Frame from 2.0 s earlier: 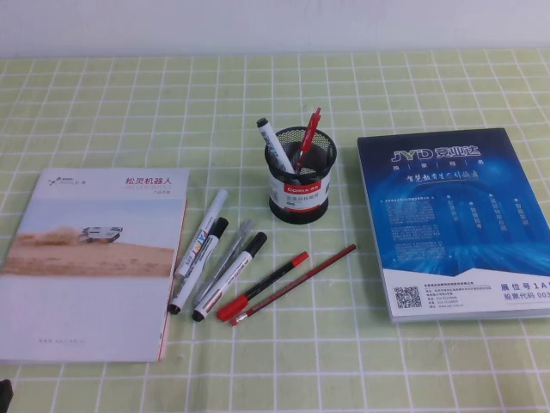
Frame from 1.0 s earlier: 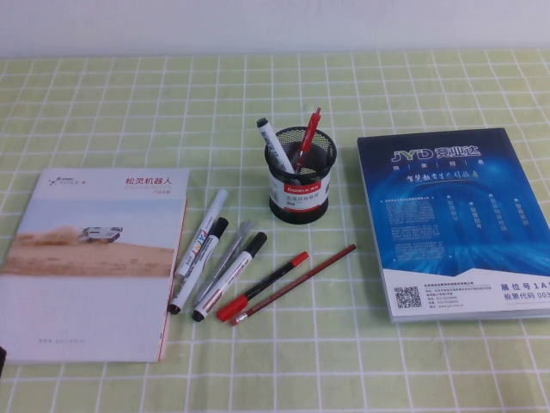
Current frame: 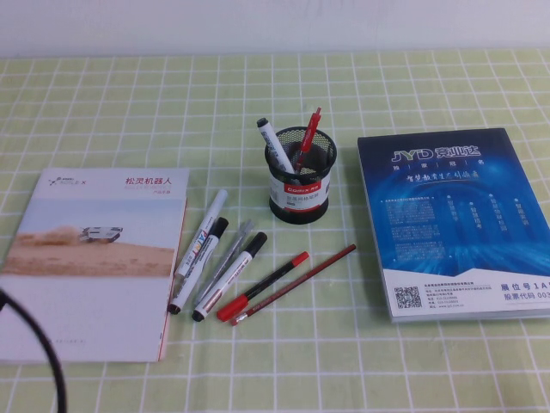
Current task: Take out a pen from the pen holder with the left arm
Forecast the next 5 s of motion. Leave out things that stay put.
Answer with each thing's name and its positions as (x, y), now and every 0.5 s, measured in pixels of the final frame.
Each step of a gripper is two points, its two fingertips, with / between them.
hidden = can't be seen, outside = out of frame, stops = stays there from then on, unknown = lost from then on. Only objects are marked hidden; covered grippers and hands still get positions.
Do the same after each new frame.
white marker with black cap: (284, 162) (284, 162) (284, 162) (284, 162) (284, 162) (284, 162) (284, 162) (283, 161) (281, 160) (279, 158) (264, 164)
black mesh pen holder: (300, 175) (300, 175) (300, 175) (300, 175) (300, 175) (300, 175) (300, 175) (300, 176) (298, 180) (297, 185) (295, 190)
red retractable pen: (304, 152) (304, 152) (304, 152) (304, 152) (304, 152) (304, 152) (304, 152) (304, 153) (306, 159) (307, 164) (307, 170)
robot's left gripper: outside (78, 159)/(78, 159) (181, 139)/(193, 139) (223, 148)/(251, 145) (248, 122)/(275, 117) (254, 123)/(280, 116) (259, 121)/(279, 117) (265, 120)/(278, 117) (277, 118)/(283, 117) (282, 94)/(288, 94) (260, 64)/(268, 65)

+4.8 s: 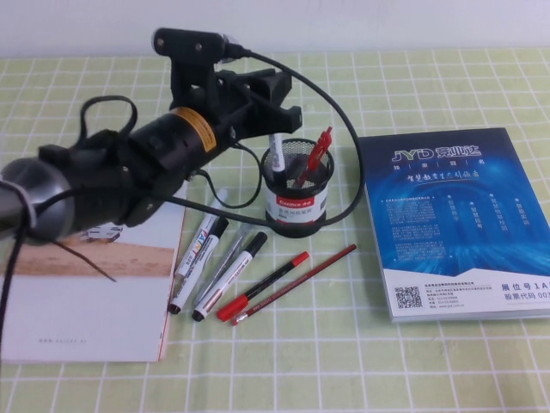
white marker with black cap: (278, 157) (244, 173) (230, 244) (267, 293) (296, 294) (305, 297) (309, 299) stops
robot's left gripper: (276, 79)/(283, 80) (238, 38)/(247, 40) (275, 187)/(283, 192) (325, 250)/(332, 255) (354, 257)/(359, 263) (352, 259)/(358, 266) (347, 239)/(362, 255) (310, 202)/(310, 203) (189, 239)/(189, 239) (181, 282)/(181, 283) (37, 306)/(37, 306)

